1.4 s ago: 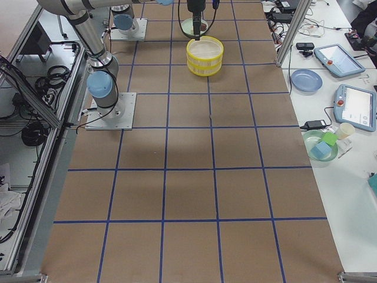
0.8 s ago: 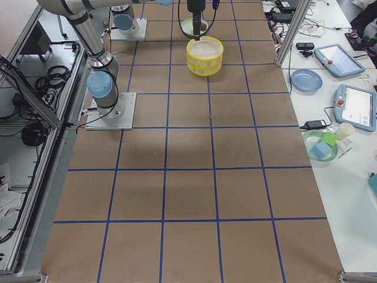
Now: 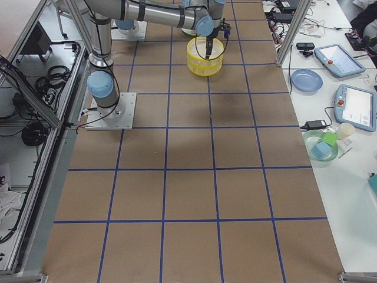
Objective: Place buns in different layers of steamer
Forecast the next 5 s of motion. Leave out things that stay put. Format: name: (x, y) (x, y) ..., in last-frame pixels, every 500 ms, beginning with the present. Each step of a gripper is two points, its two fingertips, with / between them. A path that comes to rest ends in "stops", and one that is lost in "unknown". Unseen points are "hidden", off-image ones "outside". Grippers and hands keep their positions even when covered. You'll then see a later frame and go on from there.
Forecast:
yellow steamer layer with white liner: (205, 51) (207, 49) (209, 47) (207, 42) (201, 36) (198, 36) (194, 35) (193, 36) (193, 36) (193, 37) (203, 44)
robot's left gripper: outside/(201, 5) (200, 11)/(200, 18) (196, 22)/(197, 28) (195, 28)/(196, 33) (194, 31)/(195, 34) (198, 26)/(198, 27) (205, 18)/(205, 18) (212, 29)/(212, 30) (213, 44)/(214, 44) (212, 43)/(217, 44) (215, 27)/(220, 31)
robot's right gripper: (207, 48)/(206, 58) (207, 60)/(207, 66) (208, 62)/(208, 63) (209, 54)/(208, 55) (197, 48)/(197, 49) (193, 47)/(193, 48) (193, 46)/(193, 47) (193, 47)/(193, 48) (193, 47)/(193, 48) (192, 48)/(192, 49) (204, 58)/(204, 59)

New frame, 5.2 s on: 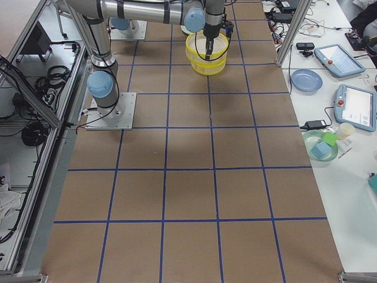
robot's left gripper: (216, 20)/(219, 25) (211, 15)/(210, 21) (204, 23)/(200, 28) (202, 27)/(199, 31) (202, 27)/(202, 28) (207, 18)/(206, 19) (208, 11)/(208, 11) (210, 14)/(211, 14) (210, 23)/(210, 23) (206, 32)/(207, 32) (205, 35)/(208, 36)
robot's right gripper: (208, 59)/(208, 60) (210, 62)/(210, 63) (210, 62)/(210, 63) (210, 61)/(210, 62) (212, 60)/(212, 61) (213, 63)/(213, 64) (211, 64)/(211, 64) (211, 61)/(211, 62) (211, 62)/(211, 63) (210, 64)/(210, 65) (211, 50)/(212, 57)

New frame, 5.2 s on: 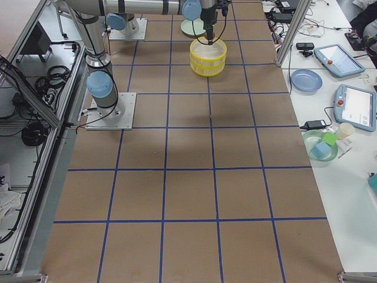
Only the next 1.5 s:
robot's left gripper: (205, 33)/(209, 35) (205, 31)/(211, 32) (209, 15)/(213, 19) outside
robot's right gripper: (210, 41)/(211, 49) (205, 26)/(204, 37) stops

